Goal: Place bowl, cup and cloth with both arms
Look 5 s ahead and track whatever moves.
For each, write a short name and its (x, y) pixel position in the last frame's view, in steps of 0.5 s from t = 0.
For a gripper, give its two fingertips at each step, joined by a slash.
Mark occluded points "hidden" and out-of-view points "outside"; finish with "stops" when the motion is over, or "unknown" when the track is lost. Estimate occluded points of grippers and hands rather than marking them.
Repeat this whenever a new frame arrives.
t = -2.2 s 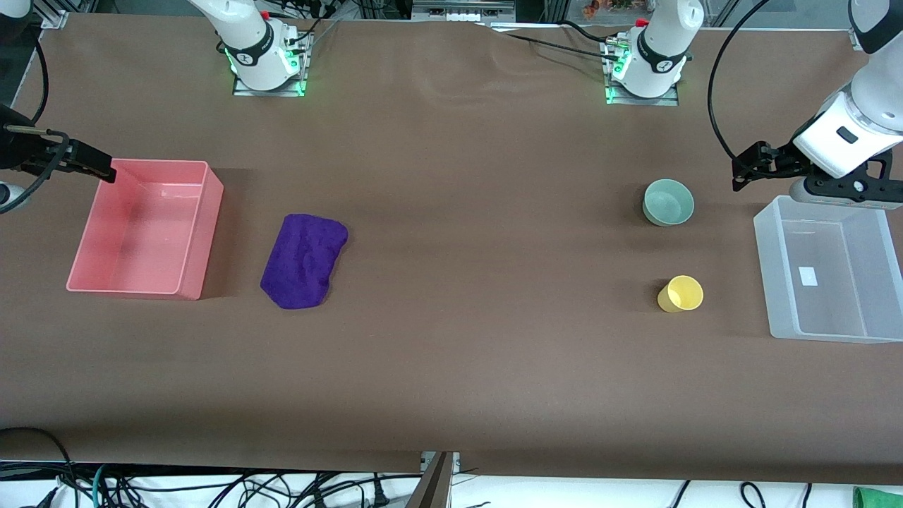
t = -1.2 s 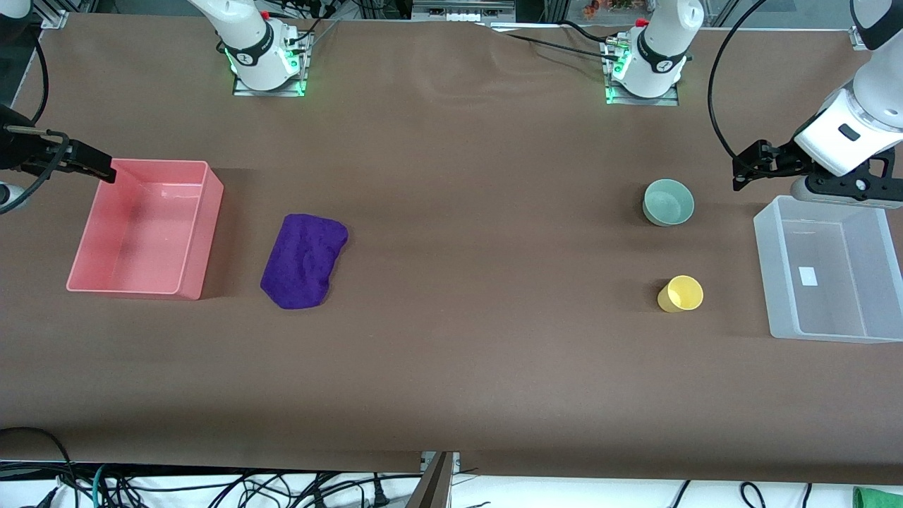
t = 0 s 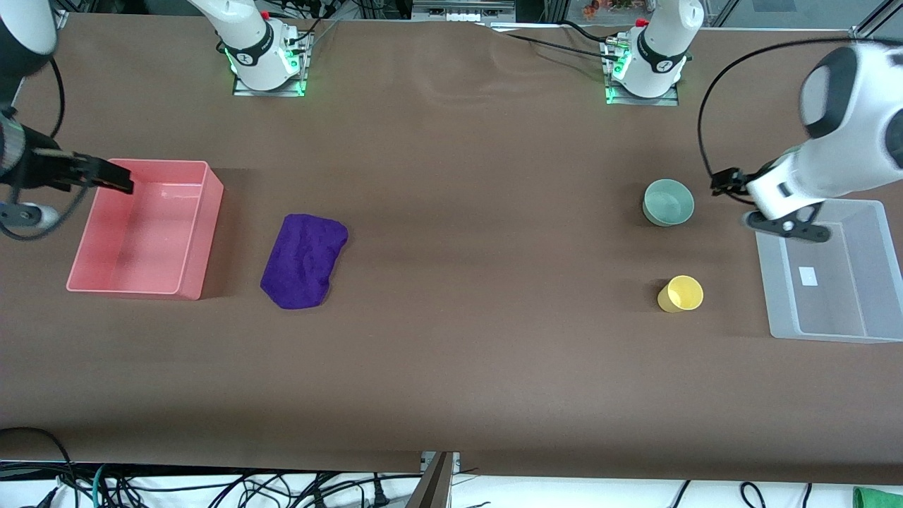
purple cloth: (303, 261) (303, 261) (303, 261) (303, 261) (304, 261) (304, 261) (264, 248) (154, 211) (123, 202) (138, 212) (153, 224)
green bowl: (669, 202) (669, 202) (669, 202) (669, 202) (681, 203) (735, 209) (813, 230) (820, 263) (816, 265) hidden hidden
robot's left gripper: (717, 190)/(763, 201) (677, 201)/(711, 221) (683, 212)/(706, 233) (680, 213)/(691, 224) (688, 220)/(689, 221) (746, 224)/(747, 225) (858, 252)/(859, 253) (837, 281)/(839, 283) (848, 276)/(868, 294) (781, 274)/(822, 301) (689, 293)/(724, 311)
robot's right gripper: (71, 186)/(128, 188) (140, 228)/(188, 228) (218, 247)/(258, 250) (262, 250)/(298, 253) (292, 254)/(321, 256) (305, 256)/(308, 257) (267, 245)/(271, 245) (124, 200)/(128, 199) (96, 194)/(100, 194) (120, 202)/(128, 201) (85, 216)/(123, 211)

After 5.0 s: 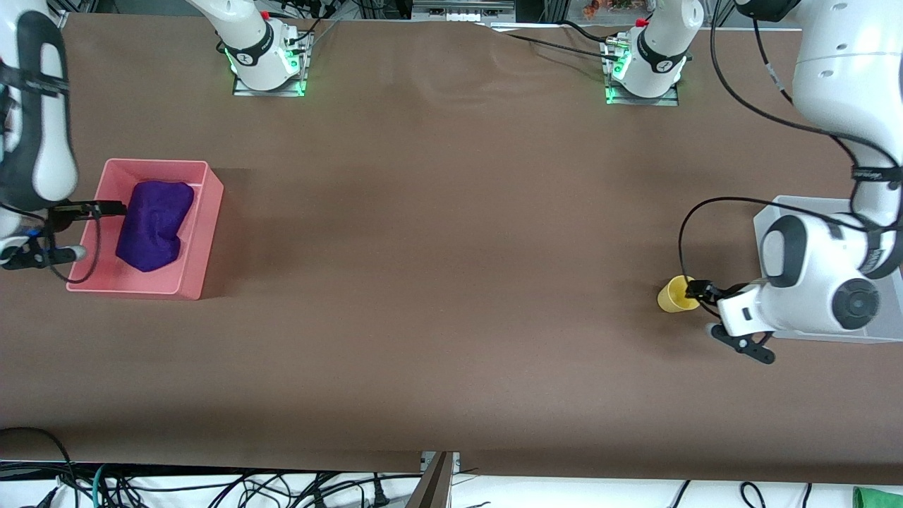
yellow cup: (680, 294) (680, 294) (731, 280) (783, 266) (835, 254) (831, 249) (818, 248) stops
robot's left gripper: (688, 294)/(723, 312) (675, 295)/(700, 309) (690, 304)/(692, 305) (762, 282)/(764, 283) (863, 266)/(865, 267) (838, 260)/(839, 261) (830, 255)/(841, 265) (836, 240)/(870, 269) (803, 214)/(846, 240) (753, 187)/(806, 204) (737, 196)/(792, 200)
robot's right gripper: (84, 215)/(123, 210) (86, 214)/(133, 197) (90, 189)/(143, 174) (31, 180)/(94, 171) (40, 175)/(101, 173) (47, 179)/(107, 178) stops

